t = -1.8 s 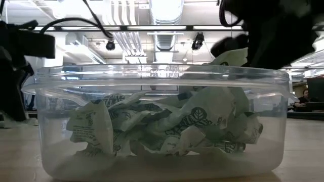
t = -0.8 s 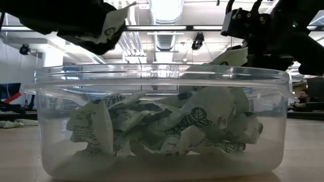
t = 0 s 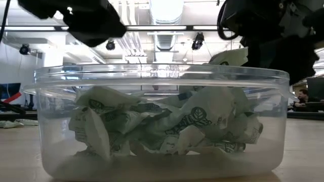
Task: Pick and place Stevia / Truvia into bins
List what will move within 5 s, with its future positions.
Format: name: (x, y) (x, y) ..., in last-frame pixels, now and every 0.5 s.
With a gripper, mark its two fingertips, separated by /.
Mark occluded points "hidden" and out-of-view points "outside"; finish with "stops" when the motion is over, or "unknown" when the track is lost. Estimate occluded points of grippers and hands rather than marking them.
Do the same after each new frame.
clear plastic container: (161, 120) (161, 120) (161, 120) (161, 120) (161, 120) (161, 120) (170, 111) (182, 118) stops
green stevia packet: (107, 100) (107, 100) (107, 100) (107, 100) (107, 100) (107, 100) (112, 84) (120, 104) stops
green stevia packet: hidden hidden hidden hidden (202, 34) (207, 25) (190, 96) (183, 105) stops
robot's left gripper: (124, 33)/(103, 12) (104, 54)/(89, 41) (103, 56)/(88, 43) (91, 77)/(75, 71) (80, 99)/(74, 101) (79, 102)/(74, 103) (77, 103)/(71, 105) (79, 102)/(74, 103) (45, 115)/(43, 120) (31, 110)/(30, 117) (26, 115)/(26, 118)
robot's right gripper: (242, 106)/(230, 106) (234, 116)/(225, 115) (227, 140)/(220, 138) (222, 112)/(222, 112) (215, 52)/(215, 52) (225, 48)/(225, 48) (227, 110)/(222, 110) (240, 57)/(200, 71) (223, 66)/(209, 69) (249, 51)/(238, 56) (251, 52)/(239, 57)

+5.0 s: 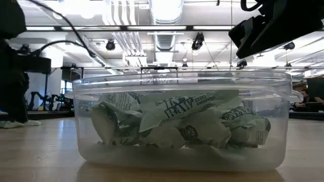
green stevia packet: (28, 122) (31, 123) (48, 100) (113, 31) (145, 42) (168, 73) (149, 70) stops
robot's left gripper: (26, 115)/(26, 118) (29, 123)/(29, 125) (50, 100)/(50, 100) (117, 26)/(116, 25) (155, 41)/(153, 40) (155, 55)/(143, 45) (117, 42)/(112, 36) (113, 52)/(106, 49) stops
robot's right gripper: (251, 52)/(239, 57) (249, 50)/(239, 55) (249, 50)/(239, 54) (249, 52)/(240, 55) (248, 52)/(240, 55) (248, 52)/(240, 55) (210, 85)/(205, 86) (188, 118)/(180, 118) (181, 137)/(173, 135) (190, 132)/(189, 131) (193, 102)/(193, 102)

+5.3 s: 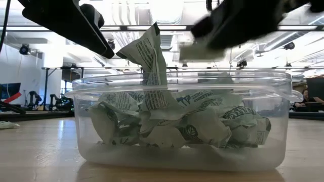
green stevia packet: (201, 53) (215, 69) (228, 86) (238, 100) stops
green stevia packet: (6, 125) (6, 125) (6, 125) (6, 125) (6, 125) (6, 125) (24, 107) (54, 78) (101, 29) (148, 20) (184, 57)
robot's left gripper: (112, 54)/(106, 51) (112, 53)/(106, 50) (96, 69)/(88, 68) (30, 93)/(27, 97) (7, 112)/(1, 120) (10, 120)/(3, 129) (5, 125)/(4, 125) (37, 102)/(37, 102) outside outside (161, 37)/(155, 31)
robot's right gripper: (208, 54)/(208, 54) (241, 28)/(240, 28) (239, 40)/(215, 49) (234, 72)/(222, 73) (235, 72)/(223, 74) (233, 71)/(221, 72) stops

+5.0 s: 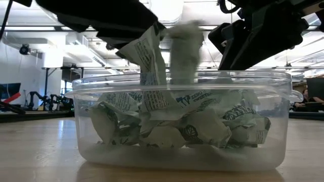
green stevia packet: (149, 70) (117, 97) stops
green stevia packet: (184, 57) (188, 83) stops
green stevia packet: hidden hidden hidden hidden hidden hidden hidden hidden hidden (173, 52) (174, 63)
robot's left gripper: (161, 37)/(155, 31) (112, 75)/(104, 74) (72, 103)/(64, 104) (67, 98)/(60, 98) (66, 99)/(60, 100) (66, 99)/(60, 100) (66, 99)/(60, 100) (67, 98)/(61, 99) (67, 98)/(61, 99) (68, 97)/(62, 97) (72, 93)/(65, 92)
robot's right gripper: (232, 72)/(222, 73) (217, 61)/(210, 62) (166, 51)/(163, 55) (136, 82)/(133, 84) (127, 108)/(124, 109) (129, 118)/(126, 119) (133, 124)/(131, 124) (133, 126)/(133, 126) (130, 82)/(130, 82) (165, 55)/(165, 55) (158, 45)/(152, 49)

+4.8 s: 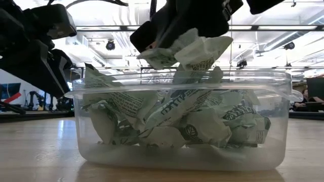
green stevia packet: (170, 51) (180, 81) stops
green stevia packet: hidden hidden hidden hidden hidden hidden hidden (105, 18) (118, 37) (128, 60) (124, 73)
robot's left gripper: (71, 95)/(64, 94) (71, 94)/(64, 93) (21, 111)/(16, 113) outside outside outside outside (76, 51)/(75, 51) (121, 29)/(119, 28) (131, 43)/(128, 41) (144, 56)/(128, 46)
robot's right gripper: (165, 54)/(164, 54) (177, 56)/(161, 67) (191, 77)/(183, 79) (206, 95)/(199, 95) (202, 98)/(198, 98) (201, 98)/(196, 98) (200, 98)/(195, 98) (191, 100)/(187, 100) (210, 117)/(206, 116) (210, 116)/(207, 115) (207, 113)/(205, 112)

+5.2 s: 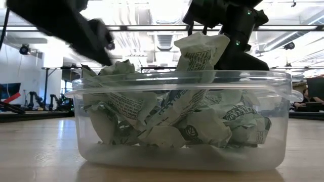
green stevia packet: hidden hidden hidden hidden hidden (48, 122) (68, 123) (71, 123) (75, 118) (89, 99) (127, 37)
robot's left gripper: (114, 64)/(101, 55) (15, 98)/(4, 100) outside outside outside (24, 126)/(15, 130) (86, 116)/(82, 118) (70, 121)/(65, 122) (68, 121)/(66, 121) (80, 104)/(79, 104) (128, 46)/(126, 44)
robot's right gripper: (205, 113)/(203, 112) (199, 110)/(197, 109) (200, 111)/(197, 110) (197, 110)/(195, 109) (193, 108)/(191, 107) (190, 107)/(188, 106) (193, 108)/(191, 107) stops

